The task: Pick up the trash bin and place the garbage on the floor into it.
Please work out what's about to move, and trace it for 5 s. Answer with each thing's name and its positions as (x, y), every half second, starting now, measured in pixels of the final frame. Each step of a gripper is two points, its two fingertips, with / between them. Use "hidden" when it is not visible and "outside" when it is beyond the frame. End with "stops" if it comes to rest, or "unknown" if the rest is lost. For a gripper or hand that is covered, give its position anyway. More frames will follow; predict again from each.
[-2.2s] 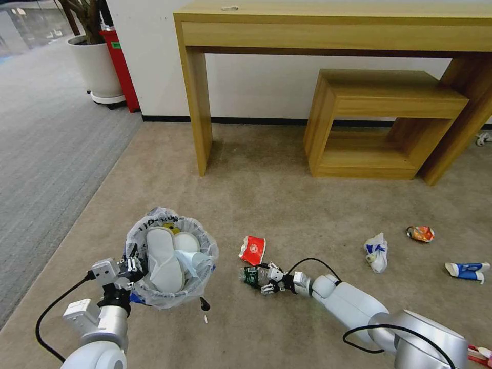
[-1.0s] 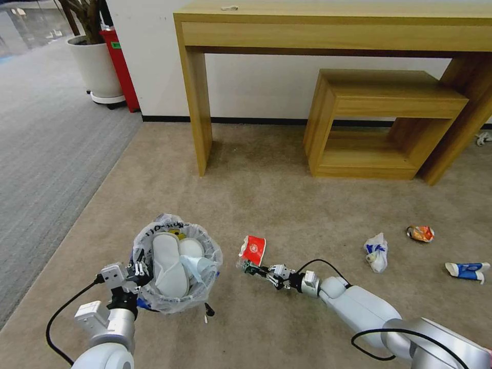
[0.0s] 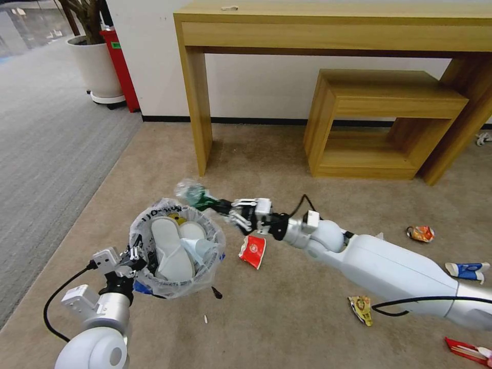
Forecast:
crushed plastic bottle with green label: (198, 196) (167, 226) (150, 249) (155, 262) (160, 274) (161, 274) (162, 274) (164, 273) (160, 272) (162, 273) (165, 272)
robot's left gripper: (141, 240)/(142, 240) (128, 235)/(129, 234) (130, 236)/(131, 235) (131, 241)/(132, 240) (134, 243)/(135, 243) (134, 244)/(135, 243) (138, 244)/(139, 244) (142, 243)/(143, 242) (136, 244)/(137, 243) (139, 243)/(140, 242) (143, 242)/(144, 242)
robot's right gripper: (222, 204)/(221, 206) (173, 240)/(172, 242) (171, 239)/(168, 256) (184, 201)/(170, 237) (238, 193)/(214, 209) (246, 231)/(221, 237) (264, 245)/(240, 249) (265, 248)/(243, 251) (264, 247)/(242, 251) (262, 248)/(241, 252) (253, 249)/(238, 252)

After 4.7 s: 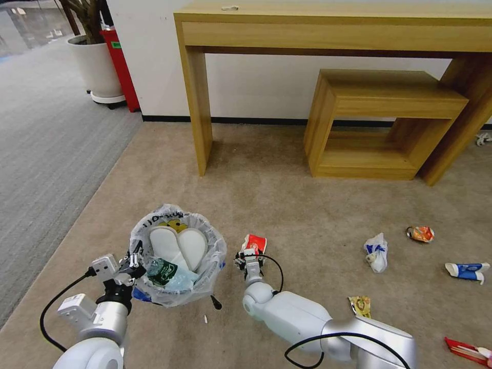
crushed red paper cup: (254, 250) (254, 250) (255, 248) (248, 224) (226, 204) (190, 213) (182, 243) (184, 244) (183, 247) (179, 250) (176, 251)
robot's right gripper: (259, 249)/(238, 253) (250, 249)/(240, 250) (251, 250)/(251, 251) (245, 241)/(245, 241) (236, 199)/(236, 199) (196, 228)/(195, 228) (189, 259)/(188, 259) (195, 248)/(187, 257) (205, 230)/(182, 251) (224, 192)/(196, 207) (273, 163)/(244, 167)

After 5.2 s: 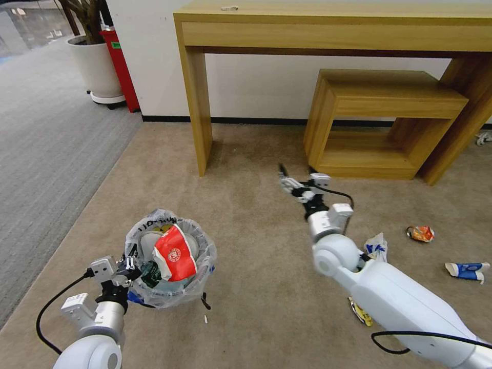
yellow snack wrapper: (361, 310) (356, 306) (351, 302) (324, 288) (298, 278) (273, 272) (264, 271) (263, 271) (262, 272) stops
crumpled white and blue plastic bag: (376, 252) (369, 249) (363, 246) (331, 233) (299, 224) (269, 219) (259, 218) stops
robot's right gripper: (311, 167)/(282, 165) (352, 187)/(321, 186) (371, 200)/(339, 199) (374, 203)/(341, 203) (373, 205)/(340, 205) (373, 206)/(340, 206) (373, 209)/(341, 210) (362, 208)/(331, 212) (364, 207)/(332, 211) (363, 206)/(331, 210) (331, 230)/(305, 235)

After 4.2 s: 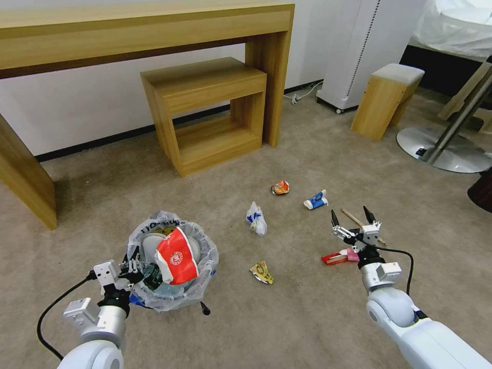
yellow snack wrapper: (262, 272) (262, 274) (263, 276) (263, 278) (263, 278) (263, 278) (269, 278) (249, 231) (216, 228) (208, 229) (198, 236)
robot's right gripper: (365, 208)/(333, 212) (357, 207)/(326, 212) (315, 239)/(291, 245) (298, 259)/(276, 266) (282, 269)/(263, 279) (267, 273)/(258, 278) (272, 275)/(272, 275) (252, 229)/(252, 229) (219, 226)/(219, 226) (212, 229)/(212, 230) (202, 234)/(202, 234)

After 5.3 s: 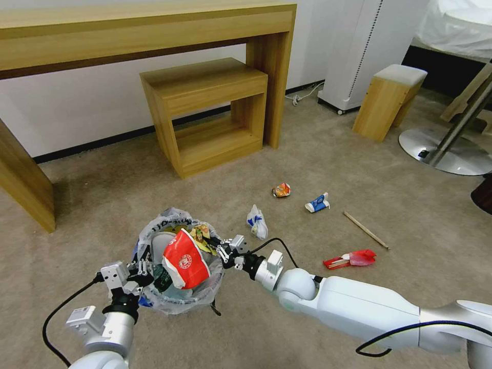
trash bin with plastic liner: (181, 261) (183, 262) (184, 263) (184, 265) (184, 267) (187, 270) (188, 271) (185, 269) (181, 265) stops
crushed plastic bottle with green label: (165, 279) (166, 280) (168, 282) (168, 283) (168, 284) (170, 286) (171, 287) (169, 285) (165, 282) stops
yellow snack wrapper: (202, 238) (201, 240) (200, 241) (200, 245) (200, 248) (203, 250) (204, 251) (201, 249) (198, 246) stops
crumpled white and blue plastic bag: (258, 222) (258, 222) (258, 222) (258, 222) (258, 222) (258, 222) (258, 226) (258, 235) (259, 244) (259, 250) (260, 256)
robot's left gripper: (148, 247)/(149, 246) (149, 246)/(150, 246) (149, 250)/(151, 249) (150, 252)/(151, 252) (151, 254)/(152, 254) (155, 256)/(156, 256) (154, 257)/(155, 257) (154, 255)/(155, 254) (149, 252)/(150, 251) (145, 251)/(146, 251) (144, 252)/(145, 252)
robot's right gripper: (205, 238)/(205, 238) (208, 230)/(199, 240) (215, 218)/(194, 241) (237, 198)/(212, 214) (309, 183)/(281, 192) (346, 198)/(316, 206) (354, 203)/(323, 211) (349, 203)/(318, 211) (347, 203)/(317, 212) (344, 202)/(314, 210) (335, 205)/(307, 213)

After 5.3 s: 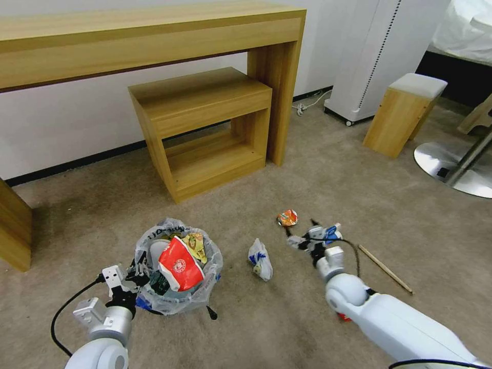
trash bin with plastic liner: (178, 267) (178, 266) (178, 264) (178, 264) (178, 265) (181, 263) (184, 260) (185, 260) (185, 261) (182, 263) (180, 266)
yellow snack wrapper: (194, 247) (193, 246) (193, 244) (193, 244) (193, 245) (197, 242) (201, 240) (201, 242) (200, 244) (199, 246) (197, 250)
crumpled white and blue plastic bag: (260, 259) (260, 258) (260, 257) (255, 248) (244, 227) (212, 230) (185, 249) (181, 251) (180, 251) (188, 255) (189, 260)
robot's left gripper: (145, 254)/(146, 253) (144, 253)/(145, 253) (144, 251)/(145, 251) (144, 252)/(145, 252) (143, 253)/(144, 253) (149, 250)/(150, 250) (150, 247)/(151, 246) (153, 246)/(154, 246) (150, 246)/(151, 246) (148, 251)/(149, 251) (146, 254)/(147, 254)
robot's right gripper: (310, 221)/(285, 228) (286, 252)/(263, 259) (266, 259)/(245, 268) (266, 255)/(254, 260) (255, 231)/(255, 231) (218, 236)/(218, 236) (195, 251)/(195, 251) (195, 251)/(195, 251) (198, 252)/(195, 257) (204, 245)/(189, 266) (204, 236)/(182, 266)

